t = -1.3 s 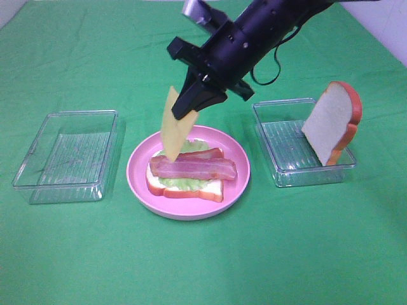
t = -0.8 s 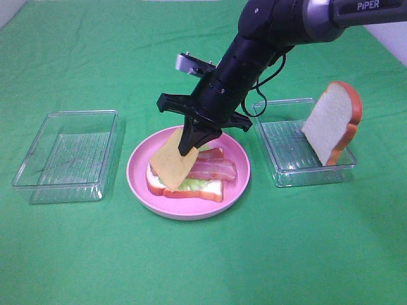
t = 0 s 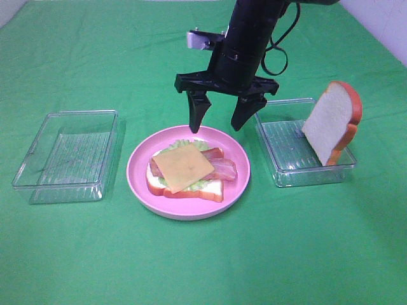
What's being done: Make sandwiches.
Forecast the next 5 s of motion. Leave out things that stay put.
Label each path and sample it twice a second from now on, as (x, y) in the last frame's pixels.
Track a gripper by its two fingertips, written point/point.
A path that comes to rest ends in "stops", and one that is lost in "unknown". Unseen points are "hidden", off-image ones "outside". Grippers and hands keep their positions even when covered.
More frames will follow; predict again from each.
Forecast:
white bread slice: (333, 123) (333, 123) (333, 123) (333, 123) (332, 123) (324, 107) (292, 81) (236, 111) (180, 141) (181, 150) (184, 156)
black robot gripper: (195, 133)/(236, 130) (252, 84)/(297, 77) (312, 65)/(363, 66) (324, 99)/(372, 102) (325, 111)/(359, 111) (330, 95)/(345, 91) (302, 67)/(318, 66) (247, 98)/(262, 101) (192, 129)/(207, 136) (185, 137)/(219, 158) (215, 153)/(259, 164)

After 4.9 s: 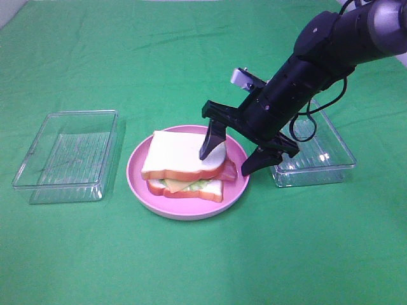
black robot gripper: (202, 159)/(244, 175) (253, 134)/(301, 134) outside outside outside outside outside outside outside outside outside

